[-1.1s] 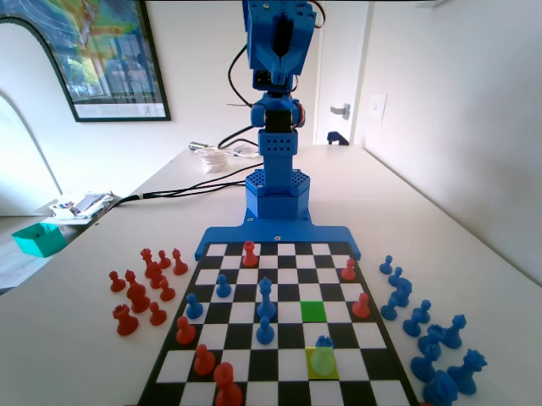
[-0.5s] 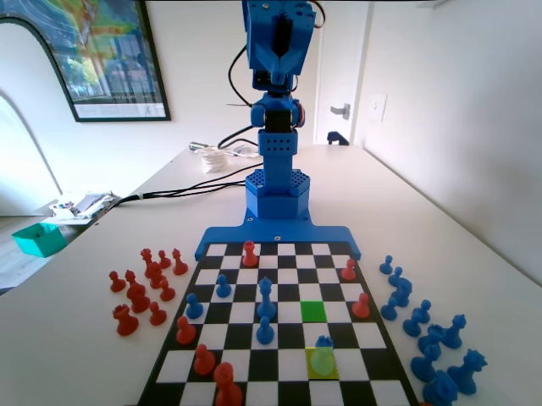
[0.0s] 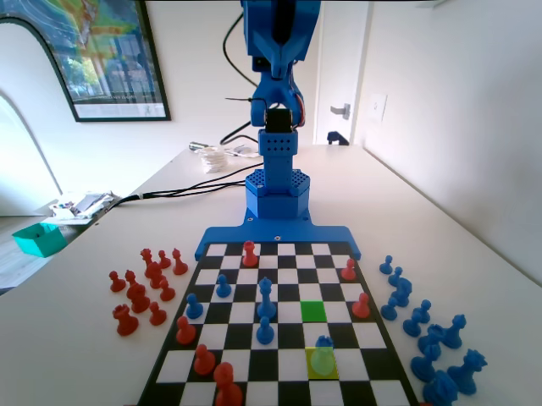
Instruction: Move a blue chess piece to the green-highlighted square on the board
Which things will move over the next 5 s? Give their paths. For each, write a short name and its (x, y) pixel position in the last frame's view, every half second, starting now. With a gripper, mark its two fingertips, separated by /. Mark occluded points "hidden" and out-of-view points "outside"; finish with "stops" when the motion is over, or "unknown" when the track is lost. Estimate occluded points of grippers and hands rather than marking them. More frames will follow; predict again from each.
blue rook: (323, 356) (323, 356) (323, 356) (323, 356) (323, 356) (323, 356) (323, 356) (322, 356) (322, 355) (322, 354) (325, 327)
gripper: (279, 113)/(279, 113) (282, 165)/(282, 165) (296, 277)/(297, 287) (315, 329)/(319, 355) (319, 359)/(325, 390) (322, 359)/(329, 390) (316, 363)/(322, 392) (318, 366)/(323, 386) (317, 364)/(321, 380) (316, 363)/(318, 371) (318, 335)/(320, 343)

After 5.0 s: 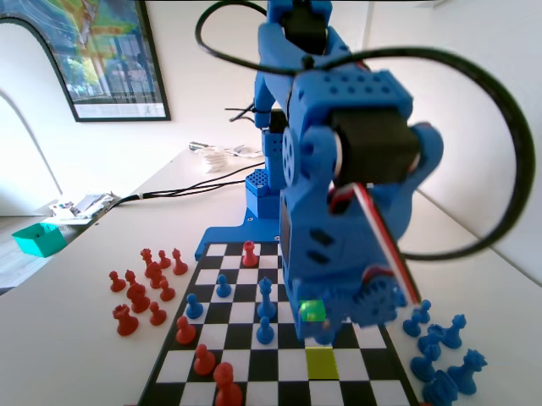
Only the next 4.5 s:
blue rook: (325, 325) (321, 317) (317, 308) (313, 300) stops
gripper: (317, 332)/(320, 339) (316, 303)/(318, 309) (312, 304)/(314, 310) (307, 305)/(310, 311) (309, 309)/(314, 324) (312, 283)/(318, 299) (319, 189)/(320, 189) (287, 130)/(287, 130) (281, 125)/(281, 125) (277, 114)/(277, 114)

